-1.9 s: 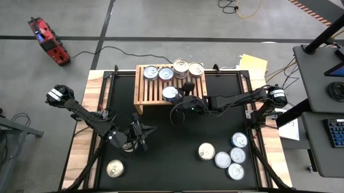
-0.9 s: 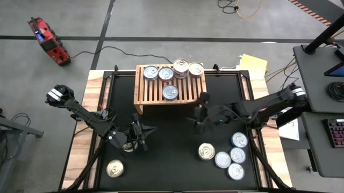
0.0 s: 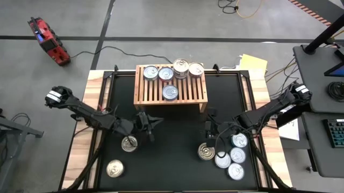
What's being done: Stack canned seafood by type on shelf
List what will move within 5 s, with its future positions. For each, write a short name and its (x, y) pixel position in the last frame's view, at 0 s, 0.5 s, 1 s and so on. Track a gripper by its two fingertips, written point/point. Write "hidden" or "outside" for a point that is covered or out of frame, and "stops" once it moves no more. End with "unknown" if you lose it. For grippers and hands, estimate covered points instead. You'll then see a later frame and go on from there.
left gripper: (163, 118)/(163, 120) (167, 104)/(167, 105) (169, 99)/(169, 100) (170, 95)/(170, 96) (171, 93)/(171, 94) (171, 93)/(171, 94) (172, 94)/(172, 95) (170, 93)/(170, 94) stops

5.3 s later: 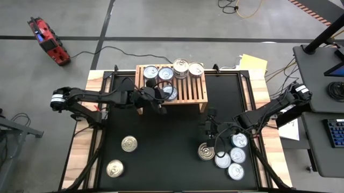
left gripper: (169, 94)/(169, 95) (169, 93)/(169, 94) (169, 93)/(169, 94) (170, 95)/(170, 96) (171, 98)/(171, 99) (171, 100)/(171, 101) (172, 100)/(172, 101) (173, 97)/(173, 98) (175, 89)/(176, 90) (171, 87)/(172, 88) (169, 86)/(169, 87)

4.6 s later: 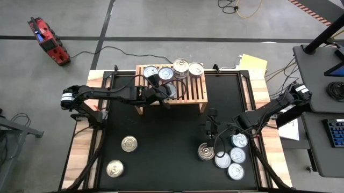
left gripper: (170, 87)/(171, 88) (169, 86)/(169, 87) (167, 86)/(167, 87) (169, 99)/(169, 100) (170, 123)/(170, 124) (170, 143)/(170, 144) (180, 148)/(180, 149) (191, 151)/(191, 152) (194, 152)/(194, 153) stops
right gripper: (200, 124)/(200, 134) (199, 124)/(200, 134) (199, 124)/(200, 134) (198, 125)/(201, 135) (199, 130)/(203, 140) (201, 139)/(207, 148) (209, 147)/(217, 155) (213, 146)/(221, 155) (214, 146)/(223, 156) (214, 148)/(225, 158) (215, 153)/(227, 158)

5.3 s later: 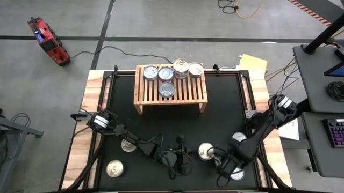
silver pull-tab can: (223, 160) hidden hidden hidden hidden hidden hidden hidden hidden (218, 140) (219, 140)
left gripper: (195, 152)/(195, 153) (194, 155)/(194, 156) (192, 154)/(192, 155) (190, 153)/(190, 154) (185, 152)/(185, 153) (179, 152)/(179, 153) (172, 152)/(172, 153) (166, 150)/(166, 151) (160, 145)/(160, 146) (155, 141)/(155, 142) (149, 136)/(149, 137)
right gripper: (214, 157)/(226, 155) (212, 160)/(225, 151) (212, 160)/(224, 151) (213, 161)/(225, 151) (213, 158)/(224, 149) (210, 153)/(221, 143) (208, 147)/(219, 138) (209, 146)/(217, 135) (213, 147)/(215, 135) (217, 148)/(214, 134) (218, 148)/(214, 134)

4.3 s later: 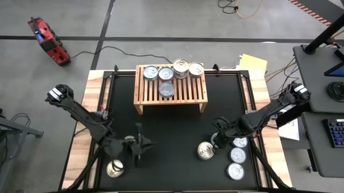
silver pull-tab can: (218, 140) (218, 140) (219, 140) (219, 141) (217, 141) (210, 138) (208, 137) (207, 136) (206, 136) (202, 138) (194, 140)
left gripper: (156, 143)/(156, 144) (151, 138)/(151, 139) (146, 133)/(146, 134) (144, 133)/(144, 134) (144, 133)/(144, 134) (144, 132)/(144, 133) (147, 133)/(147, 135) (150, 135)/(150, 136) (153, 138)/(153, 139) (156, 140)/(156, 141) (162, 142)/(162, 143)
right gripper: (216, 148)/(214, 134) (217, 148)/(214, 134) (219, 148)/(214, 134) (219, 148)/(214, 134) (217, 148)/(211, 135) (210, 145)/(205, 132) (208, 144)/(202, 131) (207, 143)/(201, 130) (207, 143)/(201, 130) (203, 145)/(198, 131) (196, 147)/(192, 133)

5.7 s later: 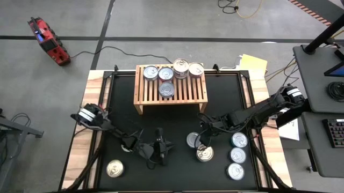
left gripper: (175, 145)/(175, 146) (180, 142)/(180, 143) (184, 142)/(184, 144) (187, 143)/(187, 144) (190, 144)/(190, 145) (188, 140)/(188, 141) (186, 136)/(186, 138) (186, 139)/(186, 140) (187, 142)/(187, 143) stops

